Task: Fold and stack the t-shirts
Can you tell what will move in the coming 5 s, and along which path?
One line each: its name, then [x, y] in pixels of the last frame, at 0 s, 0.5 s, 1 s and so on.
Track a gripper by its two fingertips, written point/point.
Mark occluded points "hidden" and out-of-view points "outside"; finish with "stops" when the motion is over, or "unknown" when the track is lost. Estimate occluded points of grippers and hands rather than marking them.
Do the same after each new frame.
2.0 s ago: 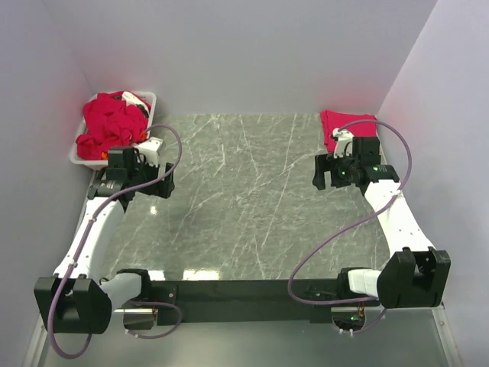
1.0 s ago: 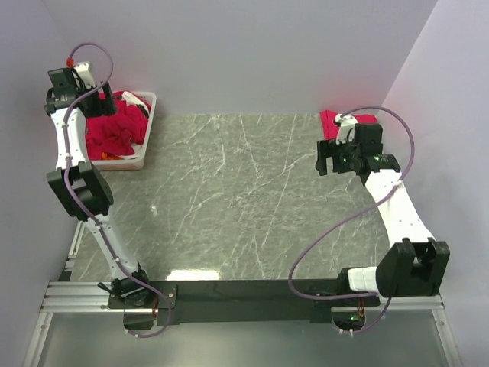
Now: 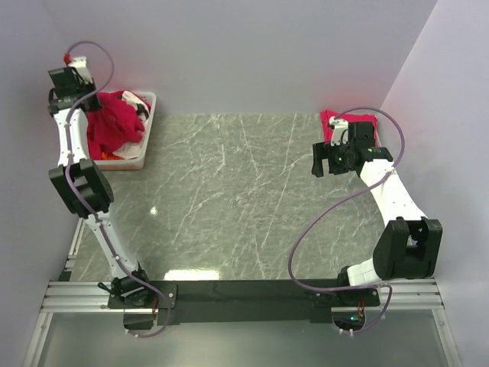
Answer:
red t-shirt: [111, 122] [99, 93] [169, 86] [236, 202] [237, 204] [231, 195] [226, 188] [230, 190] [237, 190] [236, 181] [243, 170]
robot's left gripper: [98, 102]/[98, 102] [80, 61]/[80, 61] [158, 57]/[158, 57] [163, 139]/[172, 138] [190, 200]/[199, 206] [195, 215]/[197, 216] [166, 178]/[171, 179] [201, 200]/[210, 211] [210, 218]/[217, 227] [181, 150]/[181, 150] [140, 137]/[140, 137]
robot's right gripper: [313, 171]/[335, 167] [313, 171]/[334, 167] [311, 169]/[333, 165] [308, 177]/[328, 172] [283, 203]/[296, 199] [280, 215]/[280, 215] [301, 203]/[301, 203] [302, 207]/[302, 207] [302, 207]/[302, 207] [320, 184]/[320, 184] [344, 161]/[344, 161]

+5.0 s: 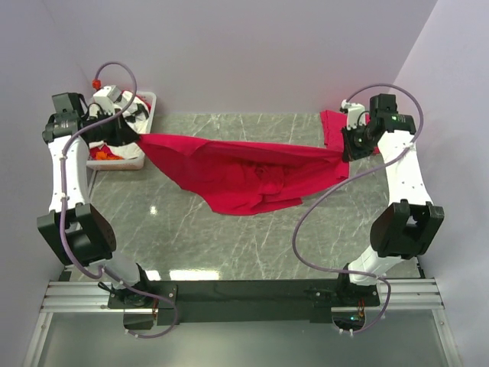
red t-shirt: [244, 170] [251, 134] [252, 92] [251, 126] [249, 182] [246, 234] [246, 230] stops
robot's left gripper: [139, 137]/[139, 137] [139, 77]/[139, 77] [118, 46]/[118, 46] [72, 81]/[72, 81] [68, 79]/[68, 79] [154, 167]/[154, 167] [168, 170]/[168, 170] [166, 145]/[173, 147] [172, 189]/[174, 190] [185, 182]/[191, 183] [190, 169]/[196, 171]
robot's right gripper: [345, 160]/[345, 160] [348, 86]/[348, 86] [364, 51]/[364, 51] [399, 95]/[399, 95] [405, 113]/[405, 113] [326, 170]/[326, 170] [315, 171]/[315, 171] [311, 152]/[322, 146] [316, 187]/[316, 187] [313, 177]/[315, 176] [310, 166]/[316, 163]

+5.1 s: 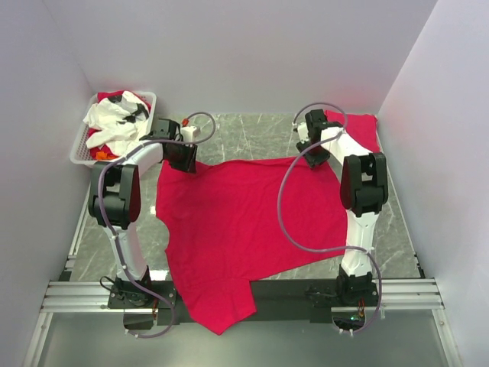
robot's left gripper: [190, 170]/[196, 172] [198, 181]/[204, 183] [198, 181]/[203, 183] [197, 181]/[203, 183] [197, 180]/[202, 182] [194, 179]/[199, 181] [191, 167]/[196, 169] [192, 173]/[197, 176] [193, 173]/[194, 173] [198, 146]/[200, 146] [186, 140]/[194, 143]
robot's right gripper: [312, 169]/[319, 165] [320, 166]/[322, 165] [321, 158]/[321, 158] [318, 165]/[322, 162] [320, 164]/[320, 164] [319, 146]/[319, 145] [315, 152]/[323, 147] [313, 153]/[321, 149] [313, 154]/[321, 150] [312, 156]/[320, 152] [310, 168]/[316, 164]

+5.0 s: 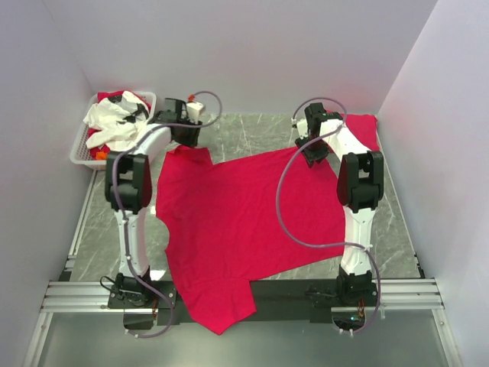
red t-shirt: [244, 222] [244, 222] [244, 221] [244, 221] [243, 217] [240, 207] [237, 201] stops
robot's left gripper: [189, 141]/[196, 144] [180, 147]/[182, 147] [185, 143]/[191, 144] [181, 153]/[187, 154] [175, 185]/[182, 185] [176, 165]/[181, 165] [175, 150]/[184, 151] [174, 124]/[183, 125] [173, 128]/[182, 129] [172, 131]/[181, 131] [169, 131]/[178, 132]
robot's right gripper: [310, 167]/[317, 163] [309, 170]/[309, 170] [309, 171]/[309, 171] [309, 172]/[309, 172] [312, 178]/[312, 178] [310, 185]/[310, 185] [308, 175]/[310, 174] [309, 134]/[315, 132] [312, 138]/[323, 136] [313, 142]/[324, 139] [317, 145]/[319, 144]

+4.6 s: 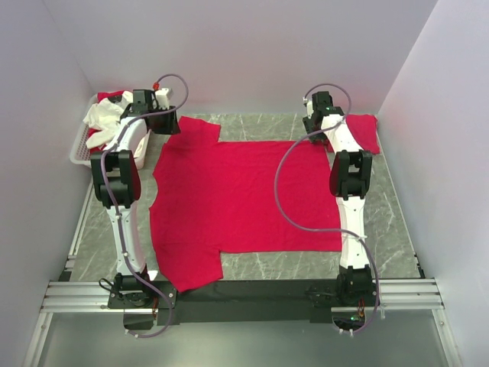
robot's left gripper: [171, 131]/[180, 131] [168, 131]/[177, 132] [171, 148]/[177, 148] [168, 165]/[174, 166] [167, 130]/[176, 131] [170, 131]/[178, 131] [171, 128]/[181, 127] [172, 126]/[177, 126] [181, 126]/[181, 126] [175, 113]/[175, 113] [172, 111]/[172, 111]
robot's right gripper: [314, 143]/[323, 139] [317, 145]/[317, 145] [315, 152]/[315, 152] [314, 156]/[314, 156] [308, 156]/[319, 153] [311, 156]/[311, 156] [311, 155]/[311, 155] [310, 154]/[310, 154] [312, 148]/[312, 148] [313, 141]/[313, 141] [315, 141]/[315, 141]

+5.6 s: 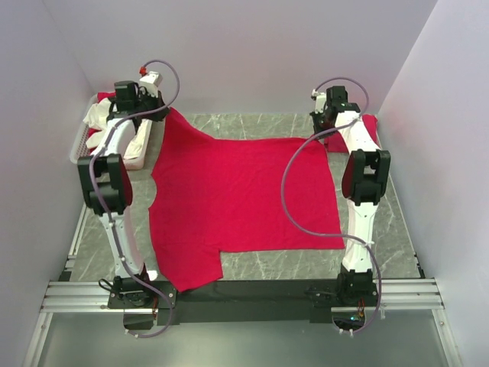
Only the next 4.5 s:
red t-shirt: [237, 198] [238, 203] [238, 210] stops
robot's left gripper: [170, 111]/[170, 111] [163, 134]/[163, 134] [164, 158]/[164, 158] [164, 174]/[164, 174] [167, 209]/[169, 211] [169, 185]/[175, 191] [184, 182]/[191, 188] [190, 177]/[196, 183] [192, 172]/[198, 178] [195, 179]/[199, 182]
robot's right gripper: [315, 139]/[315, 139] [323, 142]/[323, 142] [321, 154]/[321, 154] [323, 163]/[323, 163] [324, 175]/[328, 174] [324, 165]/[331, 162] [321, 176]/[329, 175] [326, 187]/[334, 186] [326, 185]/[332, 184] [323, 181]/[330, 181]

